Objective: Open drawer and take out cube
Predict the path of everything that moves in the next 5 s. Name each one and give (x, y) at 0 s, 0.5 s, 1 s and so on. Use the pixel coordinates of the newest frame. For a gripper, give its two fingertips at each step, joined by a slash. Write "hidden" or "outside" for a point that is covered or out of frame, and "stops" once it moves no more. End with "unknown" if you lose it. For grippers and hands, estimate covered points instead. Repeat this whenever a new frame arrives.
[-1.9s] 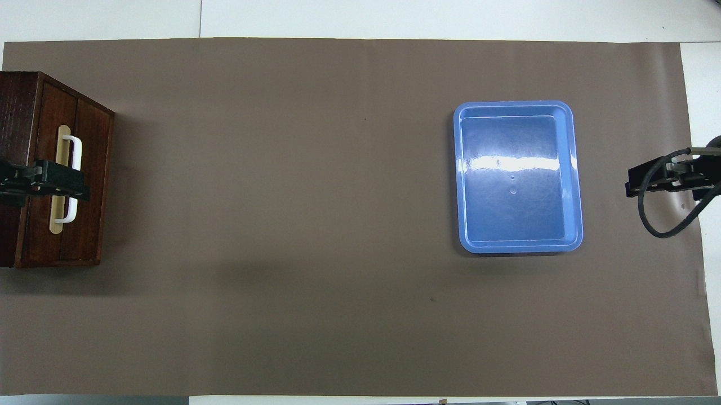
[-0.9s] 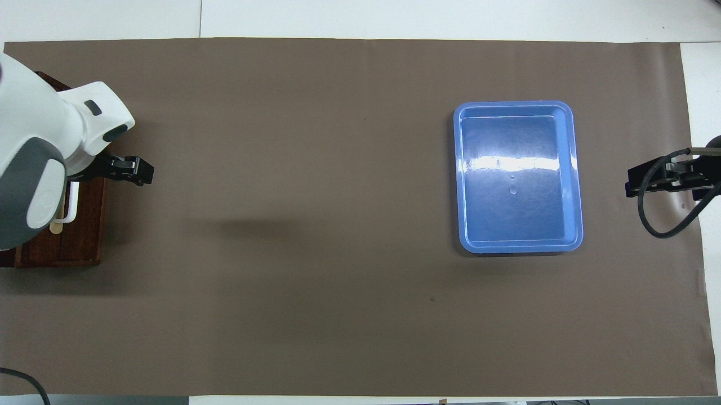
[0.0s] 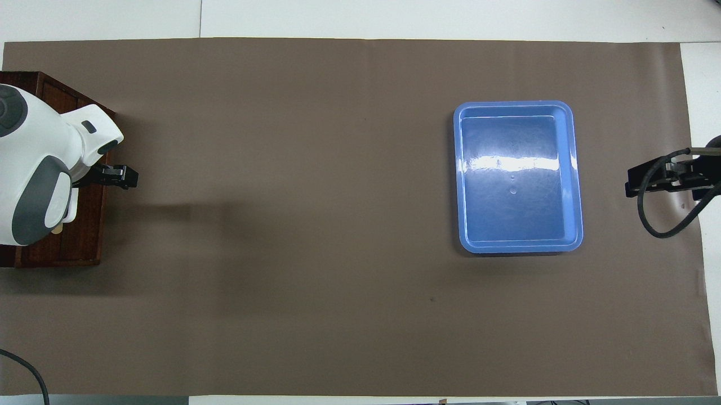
wooden drawer with white handle: (50, 175) (50, 175) (50, 175) (61, 174) (75, 172) (87, 171) stops
robot's left gripper: (123, 181)/(71, 176) (119, 181)/(68, 177) (122, 182)/(72, 178) (152, 177)/(103, 174) (190, 176)/(142, 174) (208, 178)/(161, 178) (220, 176)/(171, 177) (183, 149)/(129, 158) (72, 138)/(26, 171) (67, 123)/(50, 170) (83, 135)/(71, 180)

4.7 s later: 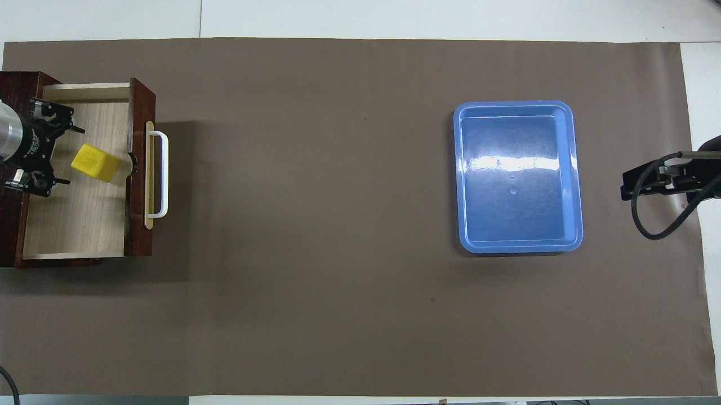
yellow cube: (96, 163) (96, 163) (96, 163) (93, 157) (111, 143) (201, 156) (273, 174) (291, 158) (316, 175) (324, 180) (324, 180)
robot's left gripper: (74, 128)/(60, 175) (92, 138)/(81, 182) (93, 138)/(84, 180) (94, 143)/(89, 169) (101, 127)/(97, 157) (207, 147)/(210, 176) (259, 163)/(268, 193) (278, 147)/(287, 176) (303, 163)/(310, 192) (314, 168)/(320, 197) (314, 169)/(320, 197)
robot's right gripper: (688, 196)/(626, 193) (688, 197)/(626, 194) (691, 196)/(629, 192) (691, 195)/(629, 191) (691, 195)/(629, 191) (693, 188)/(631, 183) (647, 194)/(598, 159) (547, 190)/(521, 141) (481, 184)/(464, 136) (428, 177)/(415, 130) (380, 186)/(366, 141)

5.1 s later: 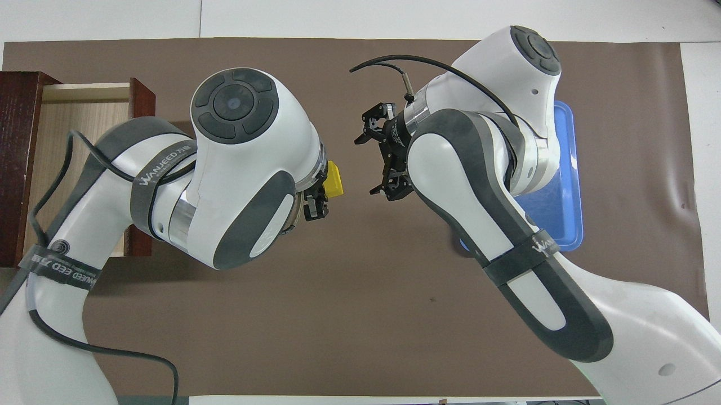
yellow cube: (324, 180) (323, 177) (323, 176) (321, 174) (322, 174) (322, 175) (322, 175) (322, 175) (322, 174) (325, 171) (330, 166)
robot's left gripper: (314, 169)/(320, 197) (312, 166)/(318, 194) (312, 164)/(319, 192) (309, 163)/(315, 190) (310, 164)/(317, 191) (311, 164)/(317, 191) (311, 164)/(317, 191) (311, 164)/(317, 191) (310, 164)/(317, 191) (312, 162)/(318, 190) (280, 140)/(294, 188)
robot's right gripper: (374, 188)/(360, 143) (365, 196)/(351, 149) (356, 204)/(342, 156) (346, 206)/(334, 157) (346, 202)/(334, 152) (347, 197)/(335, 149) (341, 196)/(329, 148) (333, 196)/(322, 155) (329, 188)/(322, 160) (331, 187)/(323, 158) (337, 182)/(329, 154)

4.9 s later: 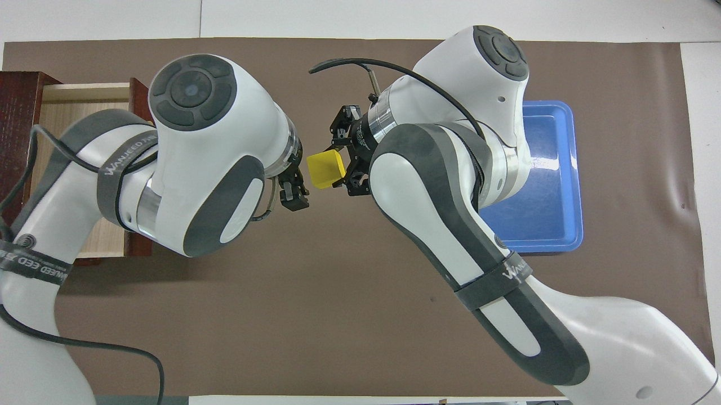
wooden drawer with white handle: (89, 171) (89, 171) (89, 171) (82, 170) (72, 169) (54, 172) stops
yellow cube: (326, 169) (378, 148) (514, 121) (527, 152) (519, 170) (512, 171) stops
robot's left gripper: (289, 143)/(301, 190) (202, 144)/(210, 190) (170, 153)/(173, 199) (128, 149)/(128, 195) (109, 147)/(108, 193) (54, 151)/(52, 198) (43, 153)/(39, 200) (32, 151)/(23, 200) (50, 164)/(14, 211) (90, 198)/(32, 221) (96, 205)/(35, 217)
robot's right gripper: (337, 182)/(329, 154) (384, 156)/(376, 128) (516, 137)/(513, 111) (526, 166)/(525, 143) (519, 182)/(518, 159) (514, 184)/(512, 160) (530, 177)/(521, 134) (583, 175)/(551, 130) (660, 158)/(600, 156) (663, 155)/(604, 161) (660, 156)/(602, 163)

